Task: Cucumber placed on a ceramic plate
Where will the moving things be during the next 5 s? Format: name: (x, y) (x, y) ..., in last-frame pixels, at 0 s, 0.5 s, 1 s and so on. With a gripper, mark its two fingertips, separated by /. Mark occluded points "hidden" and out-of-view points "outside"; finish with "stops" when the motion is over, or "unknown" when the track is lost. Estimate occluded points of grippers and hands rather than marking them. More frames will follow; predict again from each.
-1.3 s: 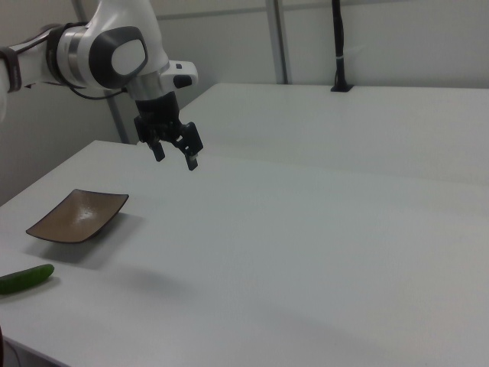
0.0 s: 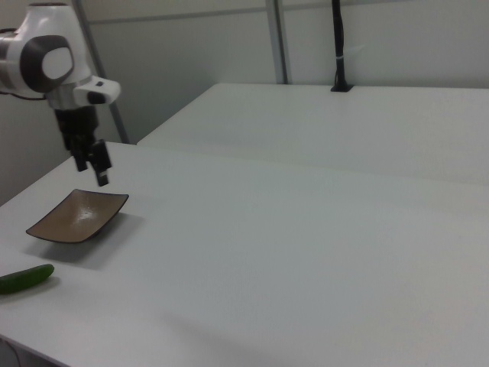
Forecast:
green cucumber: (19, 281) (19, 281) (19, 281) (19, 281) (19, 281) (18, 266) (17, 246) (16, 225) (45, 216) (79, 214) (85, 217)
gripper: (104, 185)/(85, 172) (20, 222)/(4, 209) (9, 256)/outside (5, 276)/outside (16, 287)/outside (22, 292)/(6, 279) (21, 290)/(15, 285) (19, 248)/(12, 242) (42, 209)/(35, 203) (80, 214)/(69, 204) (79, 203)/(65, 189)

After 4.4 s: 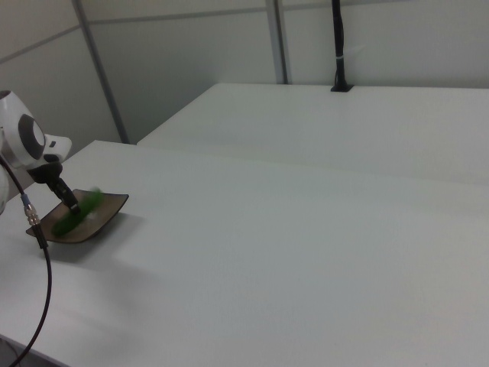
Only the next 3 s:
green cucumber: (78, 213) (83, 216) (87, 218) stops
gripper: (77, 212)/(68, 203) (78, 208)/(64, 194) (92, 198)/(76, 189) (127, 193)/(106, 189) (162, 179)/(138, 172) (189, 177)/(163, 168) (187, 180)/(158, 170)

